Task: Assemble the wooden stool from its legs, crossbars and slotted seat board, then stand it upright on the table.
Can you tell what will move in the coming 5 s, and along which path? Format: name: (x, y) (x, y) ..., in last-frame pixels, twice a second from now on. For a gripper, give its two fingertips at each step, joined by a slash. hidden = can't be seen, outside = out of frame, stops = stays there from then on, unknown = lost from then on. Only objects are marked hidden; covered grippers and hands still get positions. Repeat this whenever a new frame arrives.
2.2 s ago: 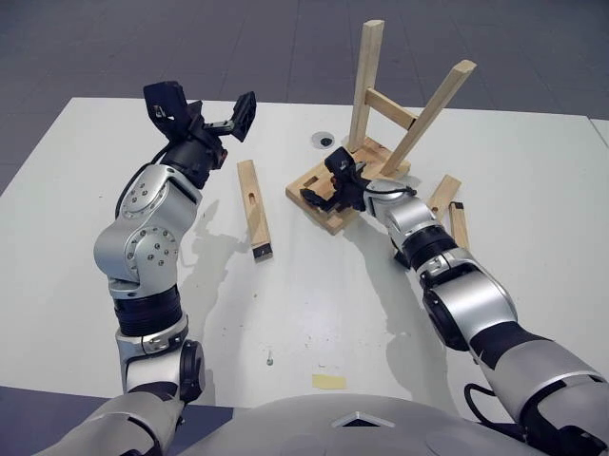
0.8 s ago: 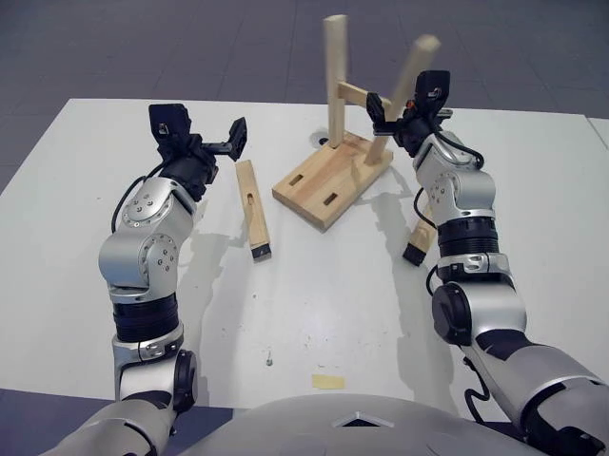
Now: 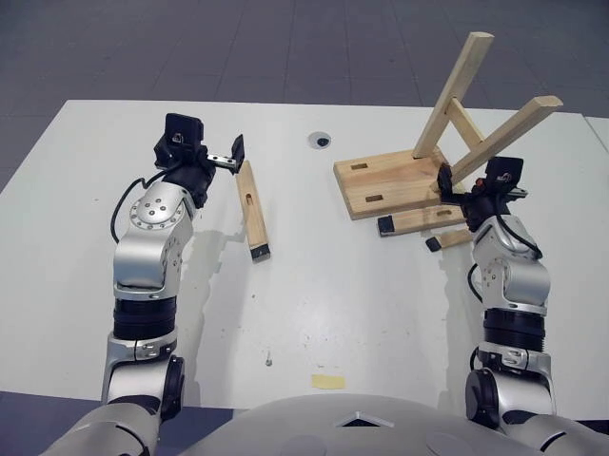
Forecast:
wooden stool seat with two attached legs: (433, 150) (425, 148) (399, 162) (366, 181) (341, 189) (343, 179) stops
wooden crossbar with black ends: (462, 237) (462, 237) (462, 237) (462, 237) (462, 237) (462, 237) (462, 237) (465, 240) (471, 237) (481, 236) (486, 237)
left gripper: (167, 134)/(242, 134) (178, 137)/(251, 142) (179, 140)/(251, 144) (179, 143)/(251, 147) (178, 149)/(249, 153) (174, 161)/(244, 162) (169, 171)/(238, 169) (167, 173)/(236, 171) (167, 175)/(236, 173) stops
right gripper: (443, 163)/(509, 163) (439, 145)/(501, 139) (416, 160)/(454, 149) (387, 177)/(407, 159) (389, 168)/(413, 148) (434, 168)/(486, 161) (444, 219)/(511, 220) (443, 232)/(511, 228) (451, 233)/(518, 229) (467, 224)/(528, 234) (472, 221)/(529, 240)

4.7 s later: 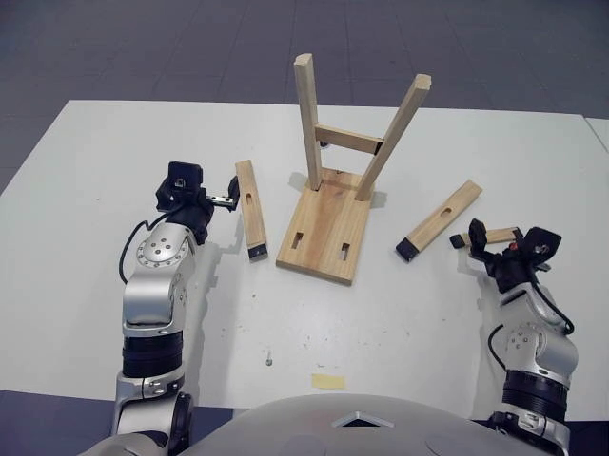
wooden crossbar with black ends: (486, 237) (486, 237) (486, 237) (486, 237) hidden hidden hidden (376, 51) (321, 95) (318, 101) (310, 93)
left gripper: (168, 178)/(237, 176) (171, 178)/(238, 177) (173, 178)/(239, 178) (175, 179)/(241, 180) (174, 177)/(240, 178) (172, 176)/(239, 177) (203, 117)/(266, 120) (234, 59)/(292, 63) (284, 55)/(344, 45) (288, 37)/(325, 34) (288, 48)/(316, 42)
right gripper: (474, 219)/(533, 237) (470, 222)/(527, 242) (467, 225)/(520, 246) (463, 228)/(514, 250) (471, 229)/(505, 246) (479, 231)/(496, 241) (424, 151)/(446, 148) (370, 70)/(396, 55) (307, 111)/(332, 85) (299, 106)/(323, 84) (296, 105)/(318, 83)

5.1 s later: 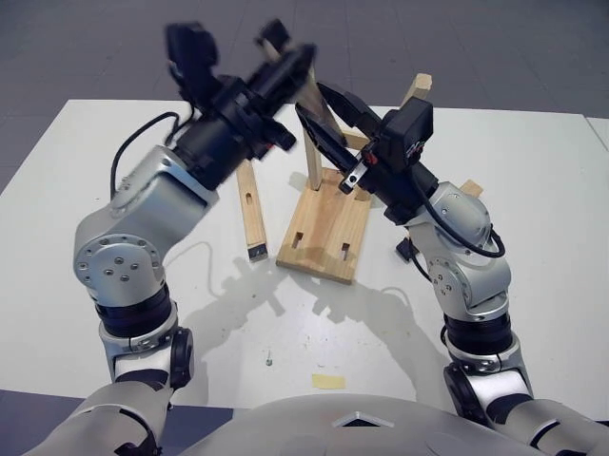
slotted wooden leg: (251, 209) (251, 209) (251, 209) (251, 212) (250, 216) (249, 219) stops
wooden crossbar with black ends: (308, 90) (189, 150) (200, 170) (212, 176) (224, 181) (236, 187) (235, 191) (236, 193) (240, 192) stops
left gripper: (288, 51)/(315, 45) (171, 126)/(185, 122) (179, 152)/(189, 148) (195, 156)/(205, 153) (211, 160)/(221, 158) (226, 164)/(237, 163) (222, 169)/(232, 168) (222, 172)/(233, 171) (227, 176)/(244, 177) (220, 160)/(252, 161) (204, 126)/(254, 126)
right gripper: (296, 105)/(317, 83) (353, 117)/(402, 89) (343, 125)/(402, 95) (342, 125)/(402, 94) (341, 125)/(402, 94) (341, 124)/(402, 93) (343, 117)/(405, 86) (343, 111)/(405, 80) (344, 107)/(407, 77) (344, 108)/(407, 79) (341, 112)/(403, 83)

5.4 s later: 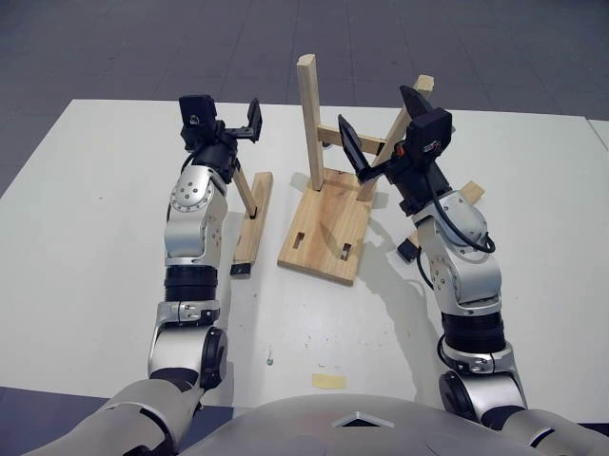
slotted wooden leg: (251, 224) (251, 224) (251, 224) (249, 222) (195, 128) (280, 48) (334, 71) (317, 70) (335, 97) (346, 109) (346, 118)
wooden crossbar with black ends: (244, 191) (244, 191) (242, 190) (237, 189) (176, 105) (254, 36) (267, 120) (256, 110) (283, 131) (297, 142) (298, 150)
left gripper: (191, 100)/(256, 98) (174, 92)/(245, 88) (197, 175)/(262, 179) (224, 221)/(252, 222) (183, 158)/(206, 156) (242, 66)/(284, 89) (282, 131)/(326, 139) (271, 127)/(313, 132) (285, 145)/(325, 151) (292, 153)/(329, 160) (292, 158)/(329, 166)
right gripper: (339, 115)/(401, 85) (339, 114)/(400, 86) (343, 119)/(403, 94) (344, 119)/(406, 92) (363, 80)/(415, 75) (391, 17)/(387, 57) (386, 47)/(373, 78) (358, 76)/(369, 100) (340, 55)/(357, 71) (349, 42)/(363, 60) (355, 51)/(367, 68)

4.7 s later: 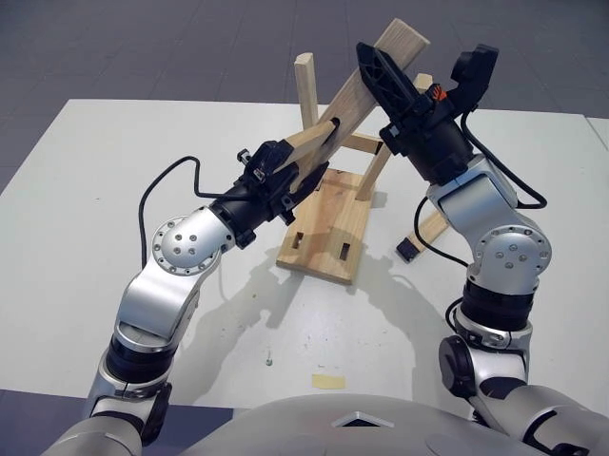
slotted wooden leg: (347, 111) (344, 123) (334, 175) (325, 216) (309, 212) (233, 211) (234, 216) (235, 221) (236, 226) stops
wooden crossbar with black ends: (299, 145) (298, 153) (296, 191) (296, 226) (309, 253) (342, 310) (342, 310) (342, 310) (342, 310) (336, 311) (325, 318)
left gripper: (292, 155)/(329, 162) (292, 161)/(328, 169) (288, 201)/(319, 212) (286, 231)/(309, 245) (275, 222)/(292, 240) (215, 220)/(239, 227) (214, 212)/(250, 227) (213, 203)/(262, 226) (211, 195)/(273, 226) (213, 194)/(275, 225) (211, 193)/(274, 220)
right gripper: (358, 43)/(369, 61) (353, 57)/(365, 72) (343, 125)/(354, 136) (339, 177)/(348, 184) (360, 167)/(363, 174) (375, 156)/(375, 163) (359, 205)/(361, 211) (344, 253)/(346, 259) (328, 302)/(332, 307) (329, 299)/(333, 304) (336, 287)/(339, 292)

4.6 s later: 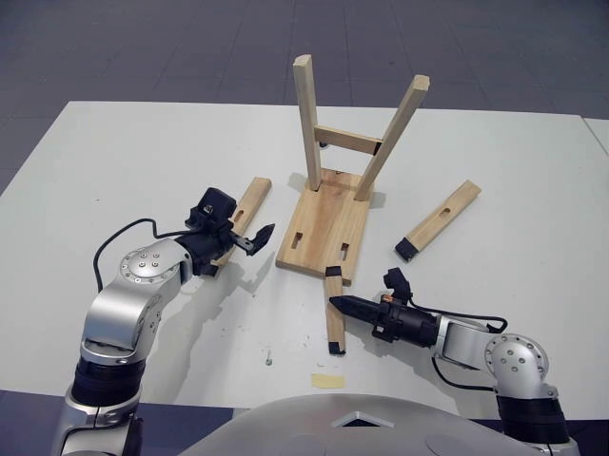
wooden crossbar with black ends: (335, 311) (323, 320) (320, 322) (320, 322) (320, 322) (320, 322) (320, 321) (320, 320) (313, 292) (302, 245) (291, 198)
left gripper: (213, 194)/(275, 224) (211, 192)/(273, 219) (232, 175)/(278, 210) (240, 194)/(280, 236) (245, 210)/(285, 250) (230, 207)/(276, 240) (233, 209)/(280, 241) (237, 212)/(283, 241) (197, 193)/(252, 214) (128, 161)/(198, 168) (59, 128)/(144, 122)
right gripper: (329, 298)/(333, 303) (338, 284)/(341, 289) (324, 290)/(333, 269) (350, 317)/(327, 273) (357, 314)/(307, 297) (341, 317)/(293, 306) (335, 313)/(298, 305) (330, 309)/(303, 305) (321, 284)/(303, 277) (310, 245)/(299, 232) (299, 205)/(296, 186)

